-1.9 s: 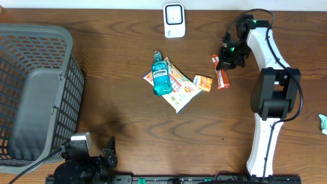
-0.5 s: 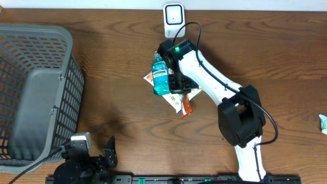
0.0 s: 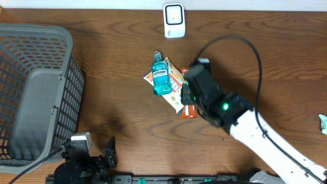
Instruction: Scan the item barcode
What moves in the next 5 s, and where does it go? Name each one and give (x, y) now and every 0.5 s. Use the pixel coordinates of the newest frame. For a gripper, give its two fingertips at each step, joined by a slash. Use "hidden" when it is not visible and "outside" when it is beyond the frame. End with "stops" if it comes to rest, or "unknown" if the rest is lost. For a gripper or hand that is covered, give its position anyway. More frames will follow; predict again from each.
red snack bar: (188, 93) (183, 103) (183, 107) (183, 108) (183, 108) (183, 108) (183, 108) (182, 109) (183, 110) (189, 108) (195, 104)
robot's right gripper: (189, 86)/(189, 86) (180, 97)/(180, 97) (169, 98)/(183, 97) (178, 100)/(178, 100) (178, 104)/(178, 104) (180, 102)/(192, 101) (179, 104)/(186, 102) (178, 106)/(183, 105) (175, 108)/(179, 105) (179, 106)/(180, 105) (187, 100)/(187, 100)

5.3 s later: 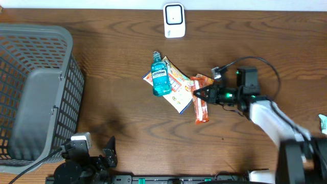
red snack bar: (200, 100) (222, 106) (217, 88) (201, 60) hidden (178, 8) (175, 5) (176, 5) (179, 8) (215, 20) (271, 47)
robot's right gripper: (194, 93)/(194, 93) (220, 98)/(220, 98) (213, 80)/(213, 80) (196, 49)/(196, 49) (185, 8)/(185, 8) outside outside outside outside (220, 4)/(220, 4) (299, 56)/(299, 56)

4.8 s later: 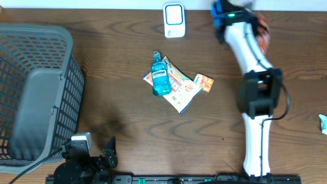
red snack bar: (262, 34) (284, 68) (307, 102) hidden (311, 109) stops
small orange packet: (203, 82) (203, 82) (203, 82) (203, 82) (203, 82) (203, 82) (203, 83) (207, 91) (214, 109) (215, 127) (209, 138)
robot's right gripper: (273, 35)/(273, 35) (312, 90)/(312, 90) (314, 76)/outside (248, 40)/(268, 58) (199, 78)/(214, 87) (204, 81)/(218, 90) (206, 80)/(214, 85) (207, 87)/(207, 87) (228, 109)/(228, 109) (221, 128)/(221, 128) (211, 148)/(211, 148)

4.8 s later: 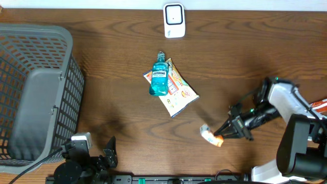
small orange packet: (212, 135) (206, 141) (199, 116) (186, 77) (158, 37) (168, 15) (171, 5) hidden hidden hidden hidden
robot's right gripper: (216, 138)/(216, 138) (209, 147)/(209, 147) (203, 115)/(203, 115) (187, 76)/(187, 76) (165, 24)/(165, 24) (177, 15)/(177, 15) outside (174, 4)/(174, 4) (204, 2)/(204, 2) (314, 39)/(314, 39) (318, 72)/outside

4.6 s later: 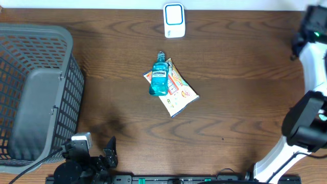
teal mouthwash bottle: (159, 76) (159, 76) (159, 76) (159, 76) hidden hidden hidden hidden (191, 97) (183, 88) (179, 84)
white and orange flat pouch: (171, 87) (171, 87) (171, 87) (171, 87) (171, 87) (171, 87) (176, 90) (198, 100) (217, 109) stops
robot's right gripper: (319, 50)/(319, 50) (315, 70)/outside (262, 38)/(285, 49) (177, 67)/(197, 65) (148, 73)/(173, 73) (149, 70)/(171, 72) (158, 78)/(169, 78) (192, 96)/(197, 96) (193, 96)/(198, 98) (185, 82)/(188, 87) (181, 74)/(186, 84)

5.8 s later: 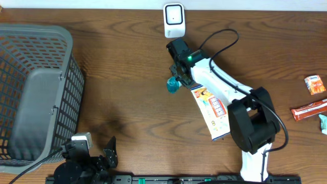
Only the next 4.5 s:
teal mouthwash bottle: (177, 82) (180, 84) (181, 86) (179, 82) (177, 78) (177, 78) (180, 81) (186, 88) (192, 88) (194, 77)
robot's right gripper: (179, 72)/(184, 77) (182, 75)/(186, 79) (184, 77)/(187, 80) (181, 72)/(185, 76) (180, 62)/(198, 76) (176, 60)/(193, 73) (181, 63)/(187, 67) (187, 71)/(191, 74) (197, 65)/(201, 67) (199, 57)/(203, 58)

